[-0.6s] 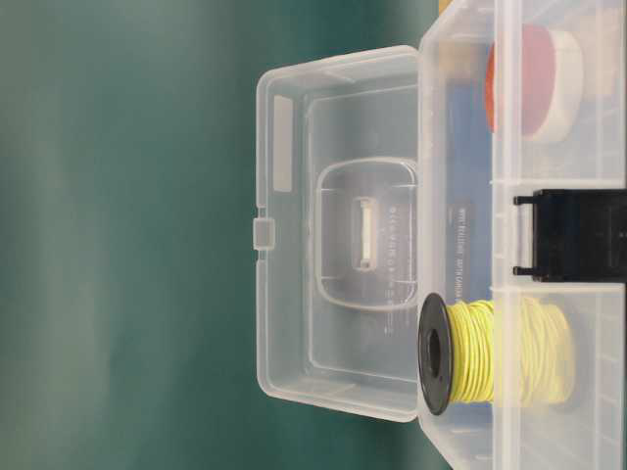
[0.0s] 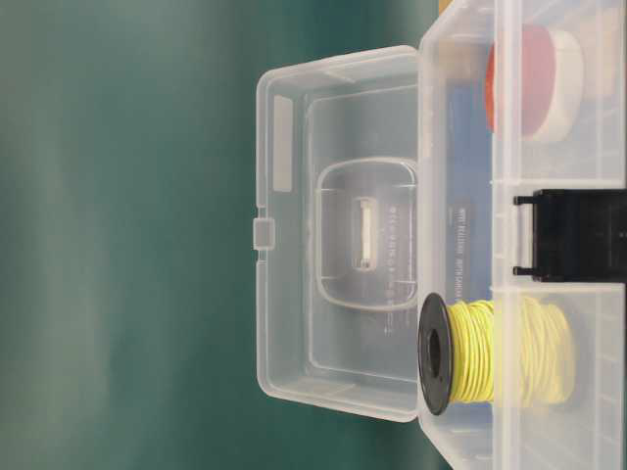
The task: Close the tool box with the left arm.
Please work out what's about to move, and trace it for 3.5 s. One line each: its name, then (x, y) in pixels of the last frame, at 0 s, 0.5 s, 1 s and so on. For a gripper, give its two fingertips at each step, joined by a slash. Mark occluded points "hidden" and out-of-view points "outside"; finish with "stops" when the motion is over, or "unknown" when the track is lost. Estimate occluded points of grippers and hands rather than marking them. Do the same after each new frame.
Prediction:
translucent plastic toolbox lid: (339, 235) (339, 235) (339, 235) (339, 235) (325, 234) (316, 233) (347, 234) (407, 235)
black robot gripper: outside outside outside (279, 278)/(272, 272) (252, 276)/(244, 269) (248, 310)/(239, 300) (288, 352)/(277, 342) outside

